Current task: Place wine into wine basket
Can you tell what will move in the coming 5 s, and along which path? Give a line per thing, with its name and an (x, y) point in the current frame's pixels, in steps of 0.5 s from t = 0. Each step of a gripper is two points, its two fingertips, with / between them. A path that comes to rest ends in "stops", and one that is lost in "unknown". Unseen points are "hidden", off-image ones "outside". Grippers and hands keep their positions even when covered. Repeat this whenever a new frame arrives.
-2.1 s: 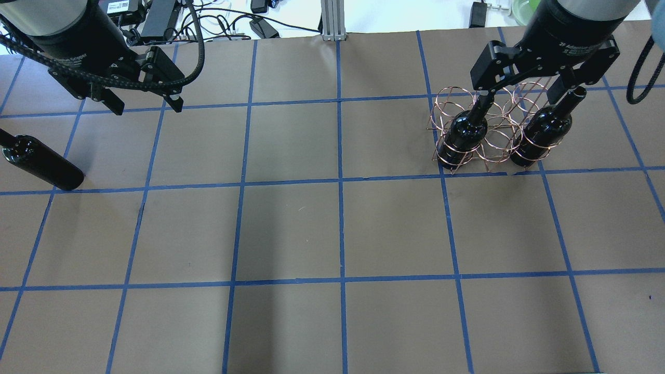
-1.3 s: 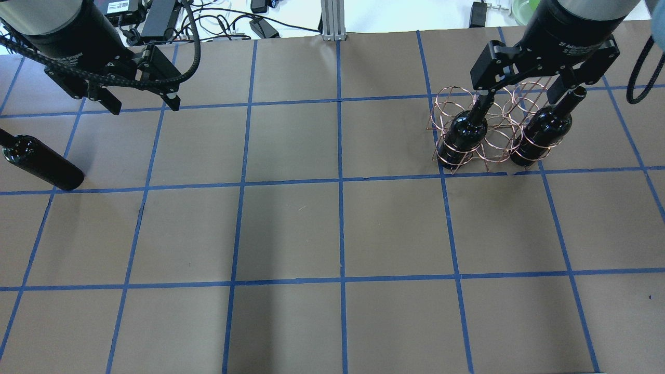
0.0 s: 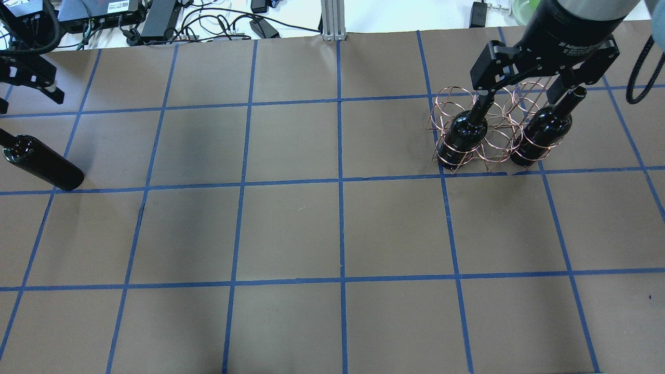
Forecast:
dark wine bottle: (40, 161) (40, 161) (40, 161) (40, 161) (40, 161) (40, 161) (40, 161) (40, 161) (40, 161) (65, 151) (106, 133)
robot's left gripper: (8, 108)/(60, 98) outside outside outside/(0, 122) outside/(14, 129) outside/(20, 138) outside/(16, 136) outside/(14, 133) outside/(9, 134) (5, 117)/(19, 117) (60, 101)/(75, 100)

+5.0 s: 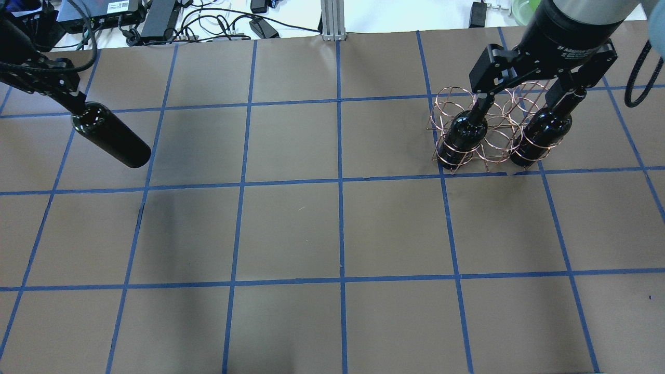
dark wine bottle: (109, 132) (184, 145) (221, 166) (253, 189) (269, 200) (272, 206) (274, 213) (277, 216) (279, 221) (279, 228) (279, 227)
robot's left gripper: (68, 101)/(82, 100) (153, 112)/(168, 112) (216, 143)/(232, 142) (239, 163)/(255, 163) (253, 174)/(269, 175) (255, 181)/(271, 183) (258, 187)/(274, 189) (261, 189)/(277, 191) (259, 190)/(282, 193) (242, 184)/(286, 189) (193, 143)/(247, 146)

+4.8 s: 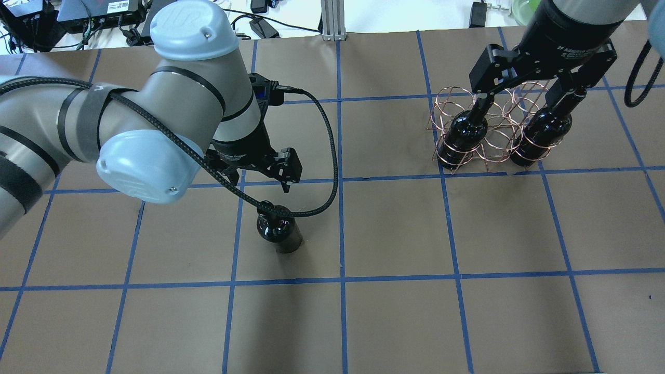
robot's left gripper: (229, 173)/(278, 178) (139, 109)/(198, 106) (69, 107)/(128, 94) (78, 117)/(135, 103) (80, 126)/(137, 112) (79, 133)/(137, 119) stops
robot's right gripper: (484, 105)/(547, 102) (484, 105)/(546, 102) (484, 102)/(547, 100) (476, 94)/(538, 91) (415, 100)/(474, 100) (330, 121)/(385, 122) (265, 170)/(318, 170) (248, 184)/(298, 184) (251, 194)/(299, 193) (250, 203)/(294, 203) (262, 208)/(284, 208)

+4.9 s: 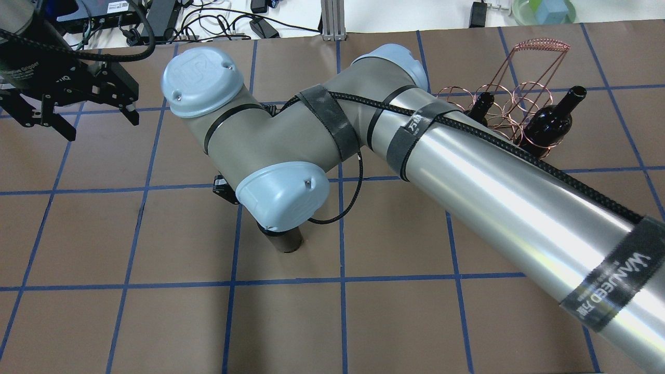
dark wine bottle: (279, 223) (279, 222) (301, 195) (408, 165) (497, 145) (534, 126) (535, 107) (525, 86) (520, 100) (519, 102) (515, 110)
robot's left gripper: (76, 136)/(135, 121) (77, 137)/(136, 122) (77, 137)/(136, 122) (77, 137)/(136, 122) (74, 137)/(133, 123) (73, 137)/(132, 123) (73, 137)/(132, 123) (76, 137)/(135, 123) (77, 133)/(136, 119) (115, 119)/(173, 112) (123, 121)/(181, 116)
robot's right gripper: (257, 207)/(288, 207) (265, 206)/(281, 206) (292, 175)/(310, 175) (405, 134)/(425, 133) (511, 108)/(532, 106) (562, 92)/(583, 91) (554, 48)/(574, 47) (543, 52)/(562, 50) (538, 64)/(556, 63) (535, 65)/(553, 63) (527, 76)/(544, 75)

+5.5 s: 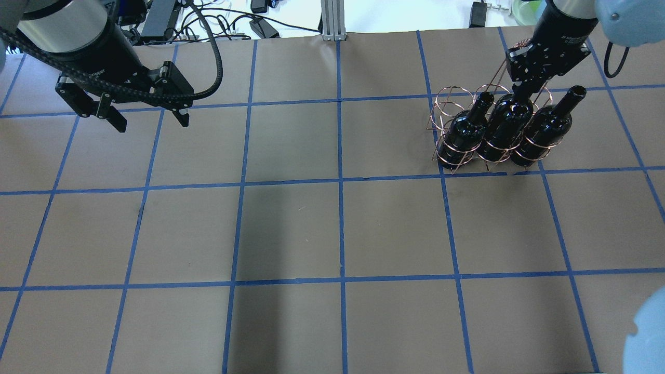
robot's right gripper: (520, 90)/(535, 88) (518, 93)/(535, 91) (508, 90)/(553, 85) (514, 78)/(562, 72) (544, 68)/(604, 60) (557, 84)/(624, 77) (496, 101)/(563, 97) (468, 102)/(531, 98) (466, 99)/(528, 94) (465, 89)/(527, 84) (467, 87)/(529, 83)

